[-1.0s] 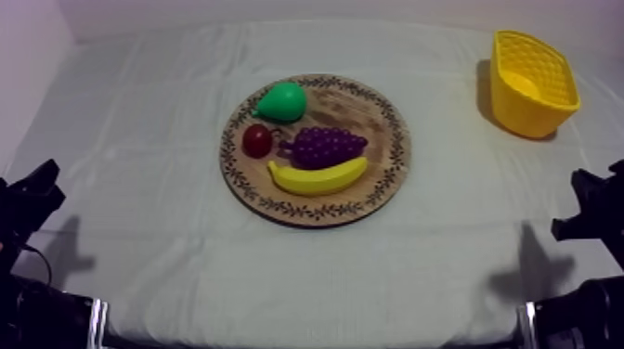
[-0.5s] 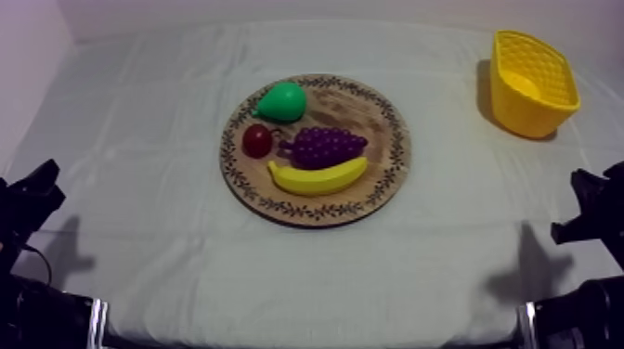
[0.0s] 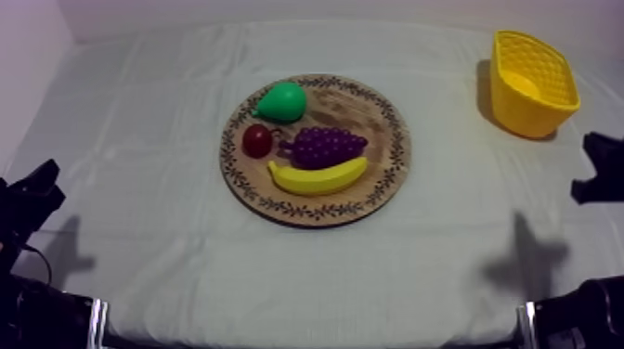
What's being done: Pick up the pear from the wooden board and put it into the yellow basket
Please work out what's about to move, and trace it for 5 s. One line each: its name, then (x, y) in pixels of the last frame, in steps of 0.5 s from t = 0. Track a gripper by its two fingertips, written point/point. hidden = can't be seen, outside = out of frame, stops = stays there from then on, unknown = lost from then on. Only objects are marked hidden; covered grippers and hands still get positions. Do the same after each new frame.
green toy pear: (283, 102) (283, 102) (283, 102) (283, 102) (283, 102) (283, 102) (283, 102) (283, 102) (283, 101) (346, 75) (424, 43)
robot's right gripper: (586, 146)/(586, 146) (590, 39)/(591, 39) outside outside (362, 34)/(380, 9) (323, 59)/(350, 17) (299, 87)/(323, 49) (282, 114)/(304, 76) (283, 120)/(302, 88) (293, 109)/(307, 84) (359, 77)/(376, 54)

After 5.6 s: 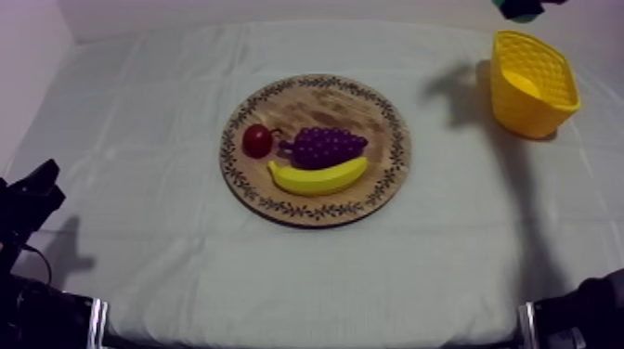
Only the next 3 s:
green toy pear: (519, 4) (545, 33) (543, 82) (530, 85) (536, 93) (532, 91) (530, 89)
robot's right gripper: (507, 15)/(532, 11) (544, 42)/(569, 44) (535, 58)/(572, 62) (550, 46)/(589, 50) (557, 99)/(583, 95) (574, 152)/(575, 152) (568, 183)/(569, 183)

